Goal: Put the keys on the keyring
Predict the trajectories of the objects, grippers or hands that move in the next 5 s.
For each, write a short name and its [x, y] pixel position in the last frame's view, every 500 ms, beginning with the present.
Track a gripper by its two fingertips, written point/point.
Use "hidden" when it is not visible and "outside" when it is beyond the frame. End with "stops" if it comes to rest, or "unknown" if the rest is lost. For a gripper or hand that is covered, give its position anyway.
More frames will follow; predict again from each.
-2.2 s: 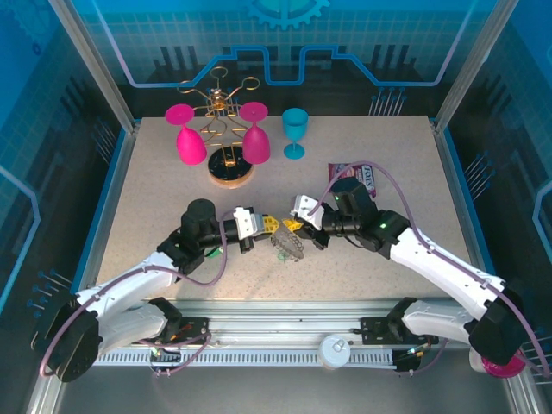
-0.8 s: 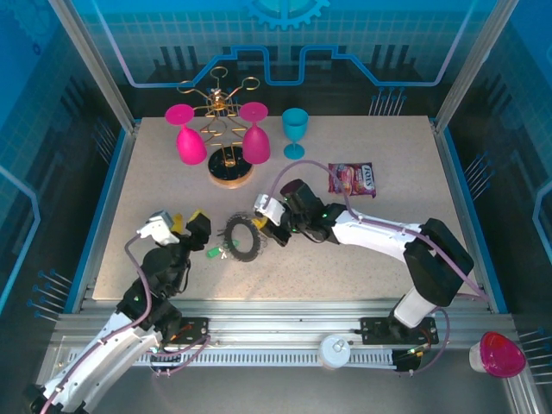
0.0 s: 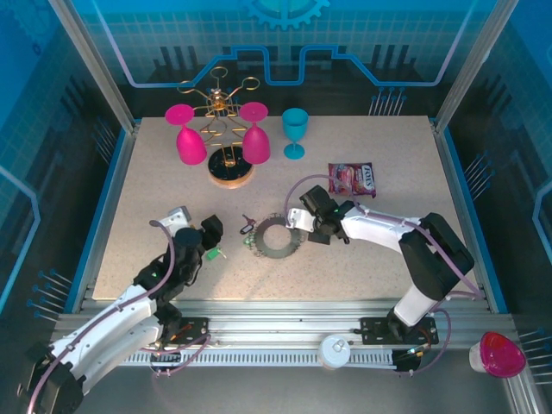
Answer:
robot's left gripper: [193, 226]/[213, 217] [197, 223]/[217, 214] [220, 228]/[240, 225] [240, 243]/[258, 242] [244, 252]/[256, 248] [252, 256]/[263, 244] [262, 253]/[267, 245] [248, 244]/[256, 236] [209, 228]/[220, 217] [185, 236]/[196, 225] [183, 236]/[194, 224]
robot's right gripper: [315, 227]/[315, 226] [315, 221]/[320, 209] [306, 218]/[310, 218] [313, 247]/[318, 246] [306, 247]/[312, 245] [308, 238]/[314, 237] [312, 237]/[318, 236] [311, 237]/[316, 236] [277, 258]/[279, 249] [260, 252]/[260, 243] [261, 256]/[262, 248]

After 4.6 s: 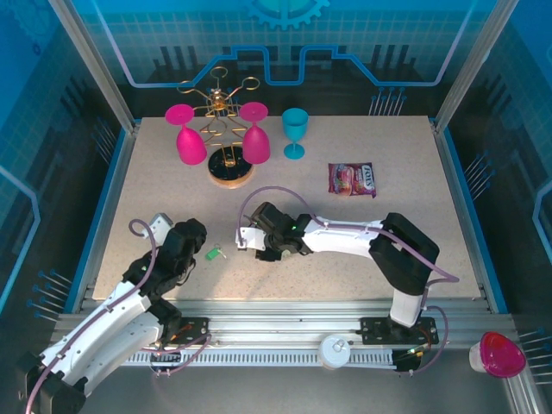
metal keyring disc: [279, 236] [279, 236] [282, 237] [287, 238] [290, 239] [289, 240] [289, 242] [290, 244] [292, 246] [289, 250] [286, 254]
key with yellow tag: hidden hidden hidden hidden hidden hidden [314, 240] [312, 244] [310, 247] [296, 262] [282, 278]
robot's left gripper: [184, 237]/[195, 225] [183, 236]/[194, 224] [184, 232]/[197, 221] [219, 223]/[233, 226] [257, 239]/[264, 246] [271, 244]/[277, 250] [281, 240]/[285, 244] [279, 241]/[282, 244] [279, 242]/[279, 242] [281, 243]/[281, 243] [286, 240]/[286, 241]
robot's right gripper: [259, 252]/[259, 243] [261, 255]/[262, 249] [265, 253]/[265, 252] [278, 243]/[278, 243] [279, 238]/[279, 238] [277, 233]/[277, 233] [277, 232]/[277, 232] [277, 232]/[277, 231] [278, 231]/[278, 231] [292, 225]/[297, 218] [297, 247]/[298, 238]

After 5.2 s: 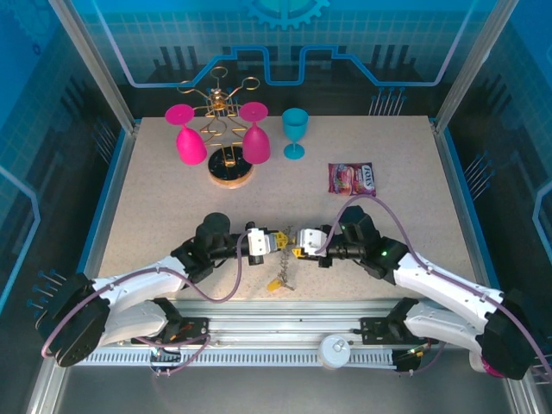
metal keyring disc: [285, 256] [273, 238] [260, 220] [246, 208] [236, 205] [235, 205] [234, 205] [238, 208] [246, 214] [248, 216] [249, 217]
key with green tag: hidden hidden hidden [216, 253] [216, 253] [215, 254] [225, 258] [257, 262] [285, 263] [291, 264] [292, 265]
key with yellow tag: [277, 285] [270, 261] [264, 237] [257, 219] [253, 217] [250, 219] [246, 218] [247, 222] [257, 230] [262, 234] [264, 234]
robot's left gripper: [287, 240]/[288, 240] [289, 239]/[289, 240] [271, 206]/[271, 207] [232, 193]/[232, 193] [222, 189]/[222, 189] [222, 189]/[222, 189] [223, 188]/[223, 188] [228, 190]/[228, 190] [240, 196]/[240, 196] [242, 199]/[242, 199] [242, 199]/[243, 199]
robot's right gripper: [294, 249]/[294, 242] [292, 243]/[292, 237] [297, 233]/[301, 222] [250, 275]/[252, 264] [218, 258]/[225, 247] [211, 249]/[219, 239] [223, 251]/[224, 251] [262, 257]/[262, 256] [295, 258]/[295, 258] [298, 265]/[299, 264] [298, 266]/[305, 264]

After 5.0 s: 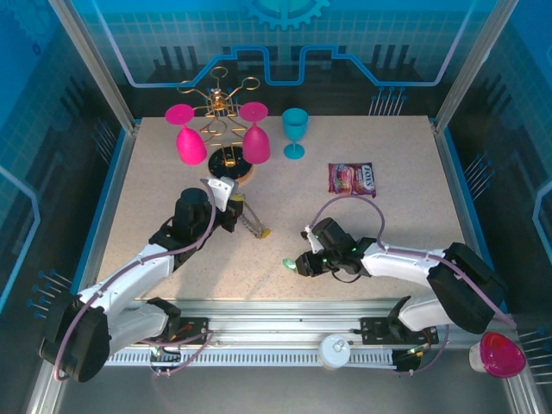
metal keyring disc: [249, 217] [250, 217] [251, 218] [252, 220] [264, 246] [271, 253] stops
key with green tag: [292, 265] [292, 264] [296, 262] [301, 260] hidden [281, 248] [278, 242] [277, 241] stops
key with yellow tag: [264, 234] [264, 234] [264, 234] [264, 235] [273, 276] [272, 287] [268, 283] stops
robot's left gripper: [242, 199]/[243, 199] [243, 199]/[243, 200] [243, 200]/[243, 200] [245, 202]/[245, 202] [261, 228]/[261, 228] [268, 240]/[268, 240] stops
robot's right gripper: [298, 267]/[305, 264] [297, 270]/[303, 270] [298, 270]/[299, 270] [300, 258]/[301, 258] [291, 243]/[291, 242] [284, 246]/[284, 245] [277, 238]/[277, 238] stops

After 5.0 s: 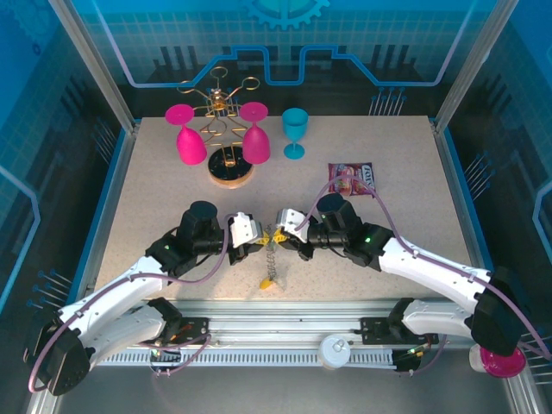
key with green tag: [273, 239] [274, 236] [277, 231] [278, 235] [274, 237] [272, 236] [271, 236] [273, 233] [274, 232] [275, 235] [277, 259]
robot's right gripper: [275, 238]/[276, 237] [276, 234]/[277, 233] [278, 230]/[278, 230] [280, 235]/[280, 235] [276, 235]/[276, 235] [274, 232]/[274, 231] [275, 229]/[275, 229] [276, 226]/[276, 226] [274, 226]/[275, 225] [276, 230]/[276, 229] [278, 244]/[278, 243]

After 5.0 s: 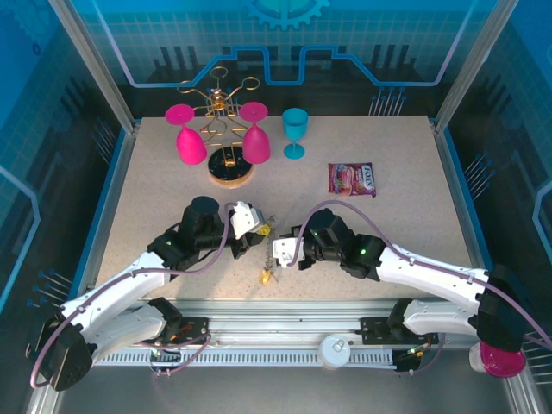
key with green tag: [277, 260] [286, 234] [279, 224] [275, 229] [275, 227] [274, 227] [274, 229] [274, 229] [273, 228] [273, 230] [273, 233]
robot's right gripper: [278, 244]/[278, 243] [286, 226]/[286, 226] [281, 220]/[281, 219] [281, 225]/[281, 225] [280, 222]/[280, 221] [280, 223]/[280, 222] [280, 224]/[280, 223] [279, 224]/[279, 223] stops

